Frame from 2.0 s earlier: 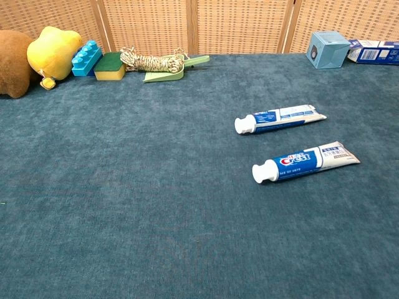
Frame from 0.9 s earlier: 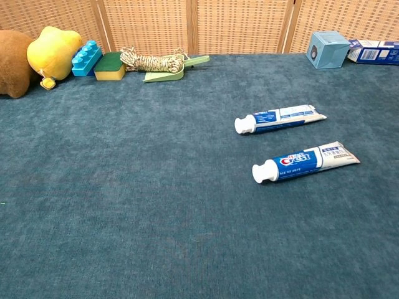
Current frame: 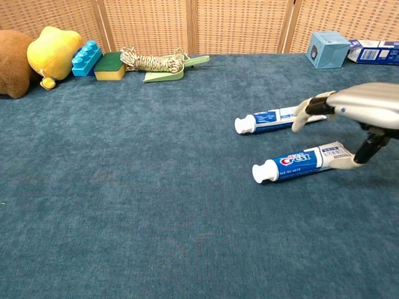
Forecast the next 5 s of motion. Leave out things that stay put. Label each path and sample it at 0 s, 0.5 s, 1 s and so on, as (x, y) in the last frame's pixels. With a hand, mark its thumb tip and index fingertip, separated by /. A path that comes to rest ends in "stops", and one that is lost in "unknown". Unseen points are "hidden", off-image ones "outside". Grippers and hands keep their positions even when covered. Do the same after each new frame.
blue and white toothpaste tube: (304, 163) (304, 163) (304, 163) (300, 171) (320, 157) (343, 152) (310, 149) (271, 156) (247, 158) (239, 161) (228, 159)
left robot hand: outside outside outside outside outside outside (47, 119)/(82, 75) (101, 121)/(137, 79) (129, 133)/(161, 101) (140, 146)/(169, 119) (149, 149)/(174, 125)
right robot hand: (330, 164)/(295, 130) (327, 171)/(295, 144) (324, 173)/(295, 150) (309, 180)/(292, 159) (319, 166)/(309, 144) (343, 162)/(337, 137) (306, 156)/(300, 126) (268, 164)/(265, 135) (246, 167)/(244, 138) (237, 170)/(235, 141) (227, 168)/(225, 139)

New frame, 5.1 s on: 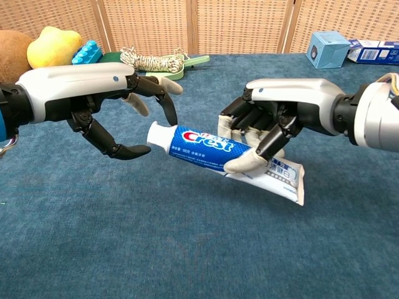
blue and white toothpaste tube: (227, 158) (224, 159) (227, 158) (246, 158) (253, 157) (269, 149) (280, 162) (262, 177) (260, 174) stops
left robot hand: (150, 149)/(175, 125) (154, 146)/(177, 122) (156, 144)/(170, 125) (146, 135)/(153, 129) (148, 134)/(148, 131) (98, 99)/(119, 81) (7, 73)/(32, 55) outside outside outside outside
right robot hand: (225, 168)/(224, 138) (223, 169)/(222, 139) (227, 168)/(226, 139) (246, 166)/(246, 139) (248, 163)/(249, 137) (263, 155)/(265, 130) (280, 166)/(276, 141) (281, 159)/(258, 132) (282, 130)/(258, 98) (279, 118)/(259, 88) (271, 120)/(258, 100)

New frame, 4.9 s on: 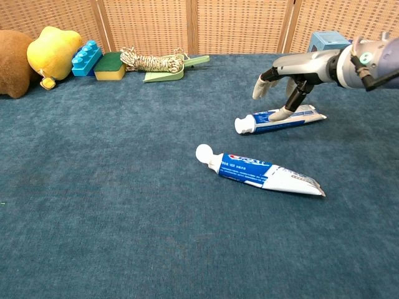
blue and white toothpaste tube: (279, 120) (286, 122) (299, 131) (299, 131) (299, 131) (299, 131) (299, 130) (299, 129) (299, 129) (298, 129) (298, 125)
right robot hand: (270, 118)/(256, 98) (277, 127)/(274, 113) (295, 135)/(287, 120) (306, 139)/(280, 114) (304, 142)/(278, 120) (295, 143)/(276, 128) (299, 137)/(280, 123) (301, 136)/(283, 122) (304, 135)/(286, 121) (302, 136)/(286, 121) (297, 132)/(286, 115)

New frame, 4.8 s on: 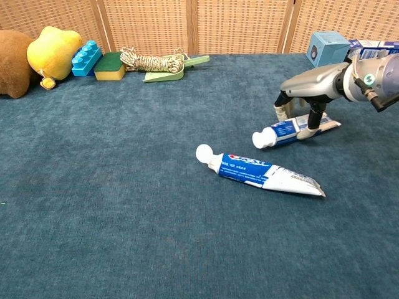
blue and white toothpaste tube: (296, 130) (300, 118) (317, 121) (311, 128) (284, 133) (265, 137) (255, 140) (246, 145) (246, 145) (248, 143) (251, 136)
left robot hand: outside outside (1, 89)/(34, 64) (71, 95)/(100, 73) (142, 100)/(167, 82) (162, 102)/(186, 83) (168, 112)/(194, 90) (174, 119)/(201, 95) (180, 119)/(197, 107) (179, 119)/(196, 106) (180, 117)/(193, 105)
right robot hand: (298, 137)/(284, 121) (296, 125)/(289, 105) (309, 126)/(305, 103) (300, 133)/(298, 108) (273, 138)/(273, 110) (253, 143)/(254, 113) (243, 145)/(244, 115) (234, 149)/(236, 120) (232, 149)/(233, 121) (232, 146)/(235, 118) (234, 138)/(238, 111)

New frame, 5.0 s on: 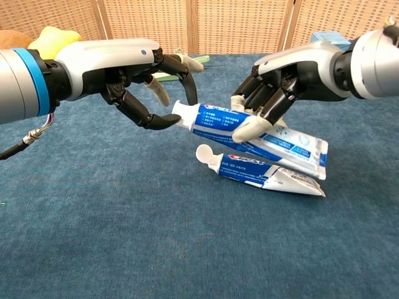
blue and white toothpaste tube: (251, 136) (255, 116) (255, 101) (258, 95) (266, 96) (273, 96) (279, 94) (288, 97) (275, 117) (257, 134) (260, 133)
left robot hand: (180, 117)/(193, 105) (178, 115)/(190, 102) (174, 113)/(187, 96) (173, 111)/(187, 92) (173, 114)/(185, 103) (169, 104)/(181, 96) (89, 69)/(107, 58) (12, 42)/(35, 30) outside outside outside
right robot hand: (234, 138)/(238, 111) (233, 117)/(239, 94) (236, 99)/(244, 81) (240, 93)/(250, 76) (246, 94)/(257, 77) (250, 93)/(262, 77) (260, 91)/(272, 75) (274, 92)/(287, 76) (285, 86)/(292, 73) (320, 77)/(316, 50) (388, 83)/(376, 39)

